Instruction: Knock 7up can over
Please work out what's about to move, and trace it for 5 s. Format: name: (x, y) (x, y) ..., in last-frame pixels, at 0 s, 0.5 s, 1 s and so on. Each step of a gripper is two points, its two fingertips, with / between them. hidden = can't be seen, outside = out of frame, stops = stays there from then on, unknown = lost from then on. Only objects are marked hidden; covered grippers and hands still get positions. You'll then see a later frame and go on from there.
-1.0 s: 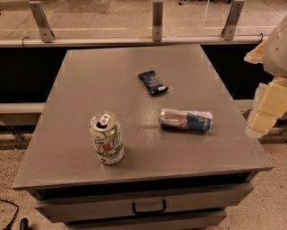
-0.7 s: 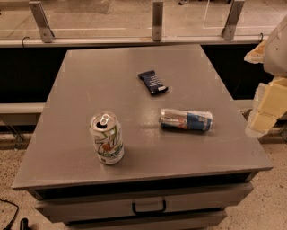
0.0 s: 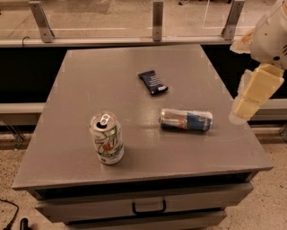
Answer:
white 7up can: (107, 138) (107, 138) (107, 138) (107, 138) (107, 138) (107, 138) (107, 138) (107, 138) (107, 138) (107, 132) (110, 122)
robot gripper: (235, 120)/(232, 48) (202, 116)/(199, 46) (169, 112)/(167, 44) (140, 115)/(138, 48) (117, 132)/(116, 66) (109, 142)/(106, 75) (107, 151)/(101, 82) (105, 155)/(98, 91) (101, 153)/(96, 105) (99, 142)/(96, 110) (101, 131)/(99, 101)

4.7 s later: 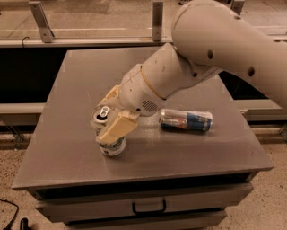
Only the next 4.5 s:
white 7up can: (108, 130) (110, 117) (113, 104) (113, 100) (112, 101) (110, 103) (110, 102) (110, 104) (105, 110) (103, 109)
robot gripper: (100, 140)/(97, 109) (102, 126)/(99, 97) (104, 112)/(102, 85) (106, 111)/(102, 83) (106, 113)/(99, 86) (104, 114)/(96, 88) (105, 114)/(97, 88) (109, 117)/(97, 88) (114, 126)/(96, 86) (117, 133)/(93, 83)

